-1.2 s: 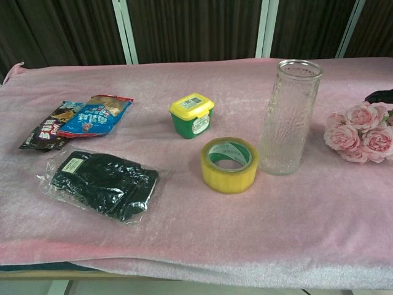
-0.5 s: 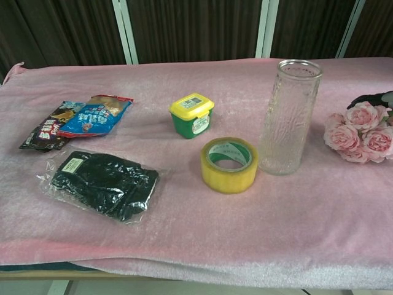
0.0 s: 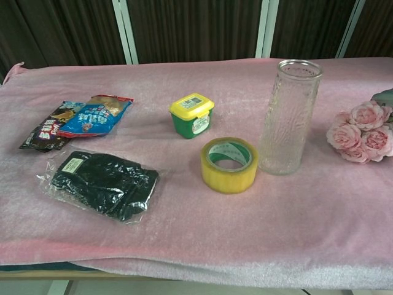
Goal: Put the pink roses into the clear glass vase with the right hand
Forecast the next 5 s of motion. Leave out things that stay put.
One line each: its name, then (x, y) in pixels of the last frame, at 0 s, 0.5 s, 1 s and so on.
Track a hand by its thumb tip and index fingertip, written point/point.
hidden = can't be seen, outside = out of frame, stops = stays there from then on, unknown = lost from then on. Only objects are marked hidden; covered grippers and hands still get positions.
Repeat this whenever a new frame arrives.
pink rose bouquet: (370, 130) (381, 74) (386, 26) (372, 27) (336, 17) (309, 15) (304, 14) (313, 28) (315, 40) (313, 46) (316, 45)
right black robot hand: outside outside outside outside outside outside outside (306, 2)/(313, 0) (305, 15)/(311, 10) (310, 27)/(312, 19) (335, 42)/(329, 28)

